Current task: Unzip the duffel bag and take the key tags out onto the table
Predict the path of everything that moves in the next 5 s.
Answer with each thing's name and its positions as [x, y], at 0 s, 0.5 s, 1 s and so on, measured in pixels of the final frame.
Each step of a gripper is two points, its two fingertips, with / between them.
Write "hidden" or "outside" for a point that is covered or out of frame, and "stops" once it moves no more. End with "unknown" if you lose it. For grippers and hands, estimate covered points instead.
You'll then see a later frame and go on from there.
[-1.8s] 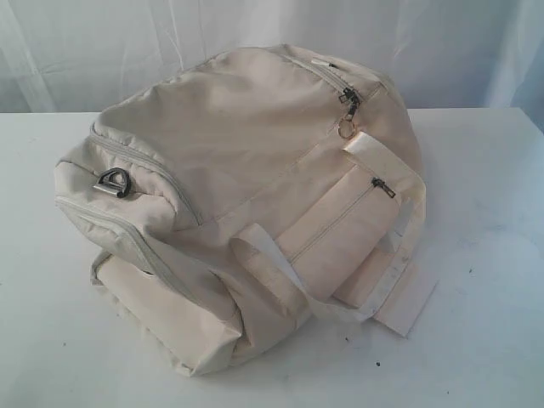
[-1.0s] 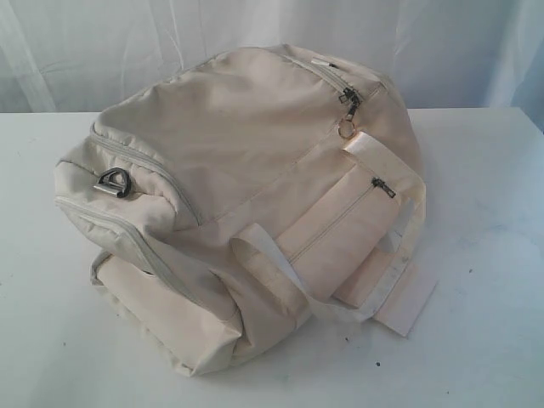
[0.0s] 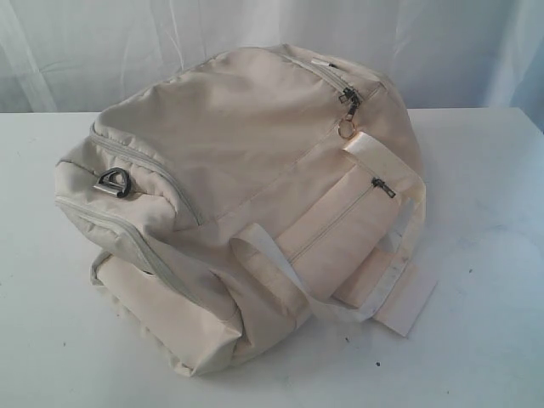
beige duffel bag: [244, 207] [244, 207] [244, 207] [244, 207] [245, 207] [246, 208] [246, 209] [254, 223] [263, 229] stops
robot's left gripper: outside [6, 204]/[10, 204] [98, 210]/[101, 212] [107, 215]/[110, 218] [109, 216]/[112, 218] [110, 216]/[113, 218] [121, 223]/[124, 225] [110, 206]/[113, 209] [109, 210]/[112, 212] stops
robot's right gripper: outside outside outside [459, 150]/[459, 150] [380, 151]/[428, 128] [350, 186]/[389, 161] [357, 228]/[364, 224] [448, 284]/[449, 284] [539, 289]/[540, 289] [490, 259]/[492, 258] [410, 249]/[440, 215]

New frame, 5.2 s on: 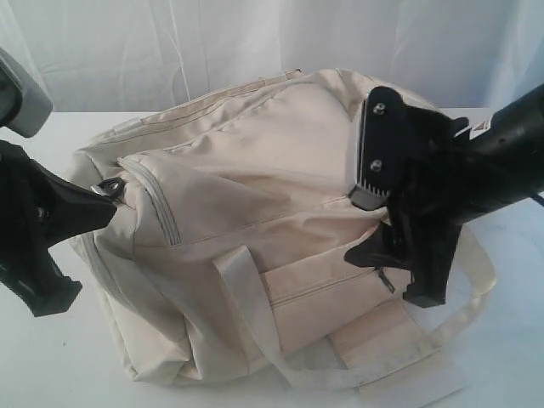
beige duffel bag: [266, 228] [268, 232] [270, 236] [275, 243] [283, 254] [288, 261] stops
robot's left gripper: [109, 210]/[112, 213] [109, 210]/[112, 213] [109, 210]/[112, 213] [109, 210]/[112, 213] [109, 210]/[112, 213] [109, 210]/[112, 213] [109, 210]/[112, 213] [109, 210]/[112, 213] [116, 181]/[119, 184] [328, 131]/[329, 135] [429, 161]/[432, 198]
robot's right gripper: [353, 260]/[360, 207] [336, 282]/[332, 232] [332, 314]/[330, 308] [367, 377]/[366, 374] outside outside outside/[385, 354] [349, 305]/[376, 273] [455, 144]/[456, 144] [542, 212]/[542, 212] outside

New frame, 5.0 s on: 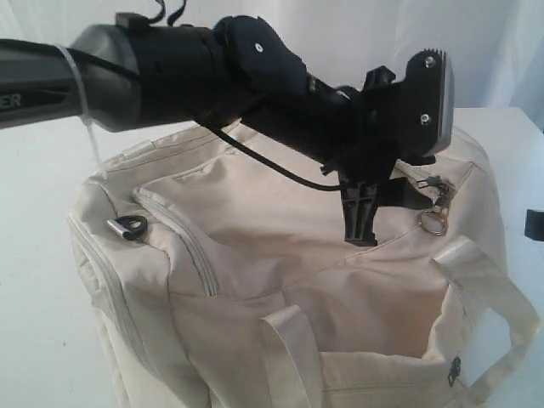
robot's left gripper: [429, 161]/[432, 198] [428, 150]/[435, 187] [435, 175]/[437, 212] [433, 169]/[434, 205] [443, 173]/[442, 204] [442, 179]/[442, 196] stops
robot's right gripper: outside outside outside outside outside outside [491, 209]/outside outside [490, 170]/[522, 191] [466, 204]/[507, 224] [461, 209]/[497, 229]

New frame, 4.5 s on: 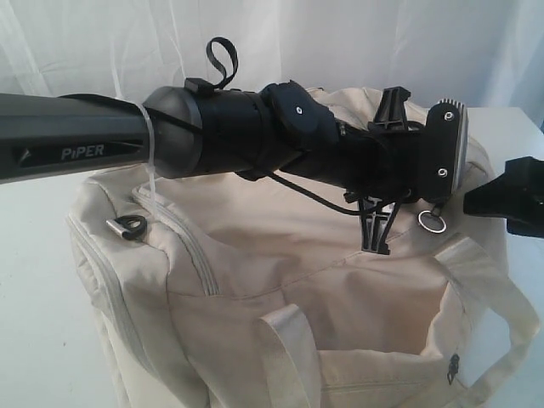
robot's left gripper: [443, 179]/[443, 196] [443, 179]/[443, 196] [443, 179]/[443, 196] [442, 173]/[442, 190] [429, 153]/[428, 170] [392, 115]/[392, 131] [342, 94]/[342, 108] [320, 88]/[321, 102] [303, 85]/[304, 99] [305, 82]/[311, 93] [301, 91]/[309, 101]
robot's right gripper: [466, 204]/[507, 224] [461, 209]/[497, 229] [467, 216]/[481, 225] [474, 221]/[474, 221] [475, 219]/[475, 219] [474, 218]/[475, 218] [474, 218]/[475, 219] [474, 220]/[474, 221] [481, 217]/[481, 218] [472, 170]/[506, 186] [421, 102]/[456, 90]

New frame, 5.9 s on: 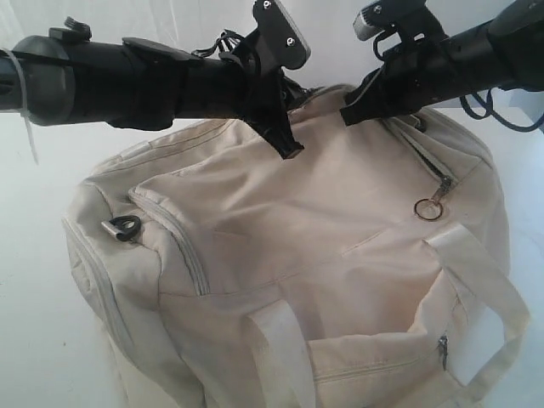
robot's left gripper: [298, 89]/[306, 99] [271, 97]/[281, 106] [251, 114]/[261, 122] [227, 109]/[238, 118] [187, 117]/[199, 126] [139, 133]/[152, 142] [110, 154]/[114, 156] [54, 130]/[58, 132] [62, 94]/[66, 96] [106, 93]/[107, 94] [101, 130]/[105, 135]
robot's right gripper: [350, 105]/[353, 103] [354, 105]/[357, 103] [356, 103]/[359, 101] [356, 102]/[359, 101] [358, 99]/[361, 98] [358, 99]/[362, 97] [363, 96]/[366, 95] [358, 101]/[365, 99] [350, 61]/[387, 50] [332, 68]/[366, 58] [247, 146]/[276, 130]

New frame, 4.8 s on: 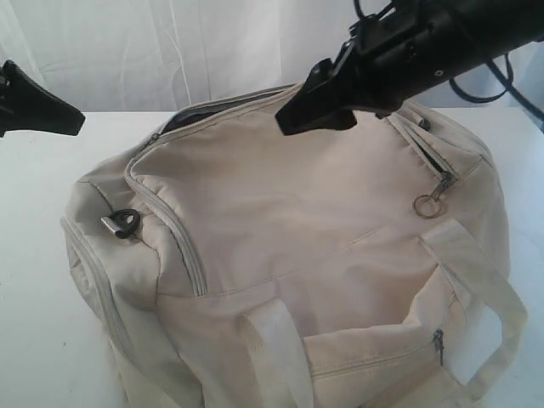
robot's left gripper: [83, 127]/[84, 128] [102, 129]/[125, 154] [138, 138]/[157, 160] [147, 156]/[161, 172] [156, 156]/[160, 160] [153, 145]/[156, 150] [159, 132]/[169, 146] [138, 145]/[149, 164] [144, 153]/[151, 164] [146, 157]/[148, 160] [127, 138]/[129, 141]
robot's right gripper: [279, 121]/[308, 108] [243, 156]/[272, 140] [249, 160]/[278, 142] [249, 159]/[278, 143] [251, 154]/[281, 138] [255, 161]/[285, 145] [255, 162]/[285, 146] [255, 162]/[286, 146] [255, 162]/[286, 146] [255, 162]/[286, 146] [253, 146]/[288, 133]

